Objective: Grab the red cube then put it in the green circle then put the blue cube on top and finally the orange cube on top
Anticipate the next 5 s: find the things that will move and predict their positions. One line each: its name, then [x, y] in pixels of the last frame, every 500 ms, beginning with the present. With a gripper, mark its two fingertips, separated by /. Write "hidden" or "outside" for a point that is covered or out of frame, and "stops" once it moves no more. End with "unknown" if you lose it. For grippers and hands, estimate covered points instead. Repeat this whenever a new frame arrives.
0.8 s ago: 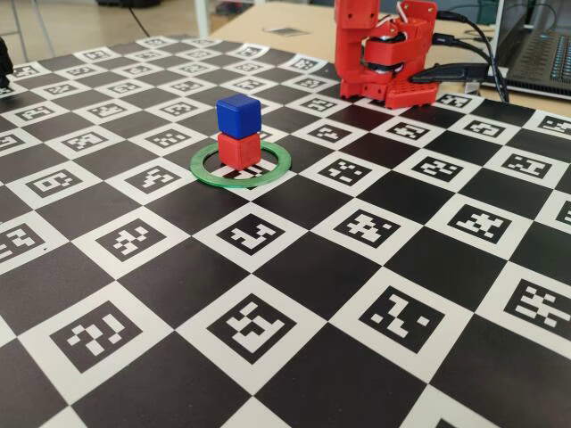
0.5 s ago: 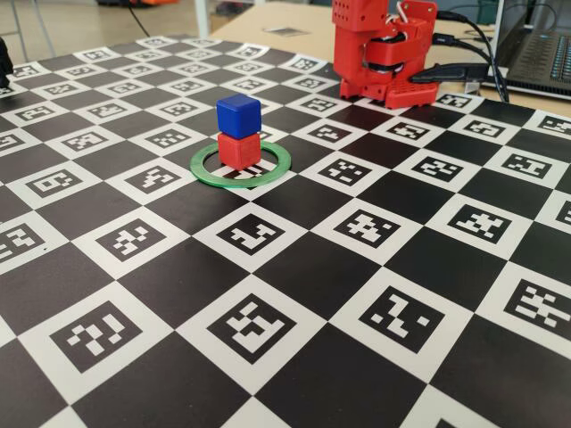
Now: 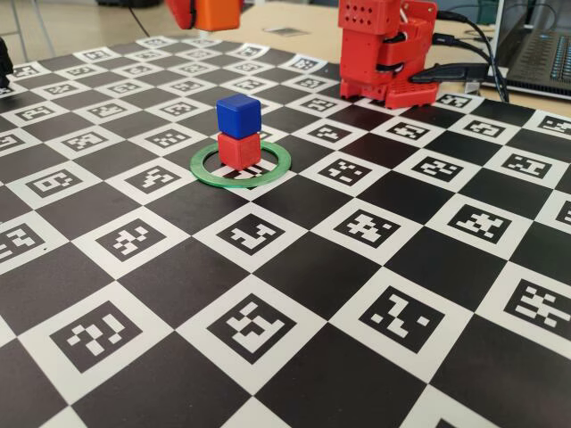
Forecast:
orange cube: [217, 10] [252, 47] [233, 47] [231, 53] [239, 69] [237, 73] [240, 78] [239, 81] [238, 82] stops
red robot gripper: [187, 28]/[232, 18] [225, 70]/[267, 53] [205, 67]/[248, 55] [205, 73]/[247, 61] [213, 88]/[254, 73] [211, 92]/[250, 77] [215, 97]/[252, 80] [214, 100]/[252, 83] [213, 101]/[251, 84] [188, 98]/[250, 84] outside

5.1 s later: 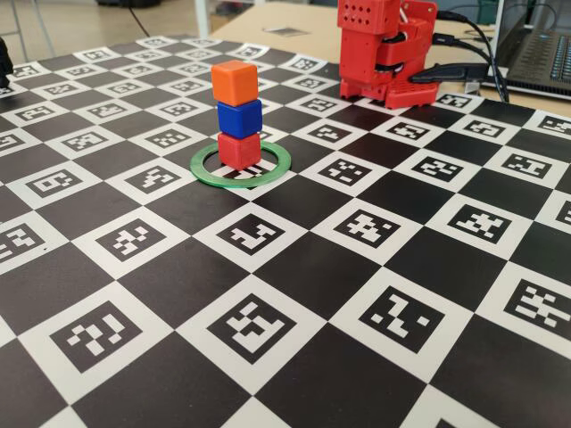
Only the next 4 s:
red robot gripper: outside outside [254, 23]/[252, 21] [281, 90]/[278, 87] [300, 122]/[294, 121] [304, 122]/[295, 121] [309, 120]/[301, 119] [314, 119]/[304, 120] [314, 119]/[304, 120]

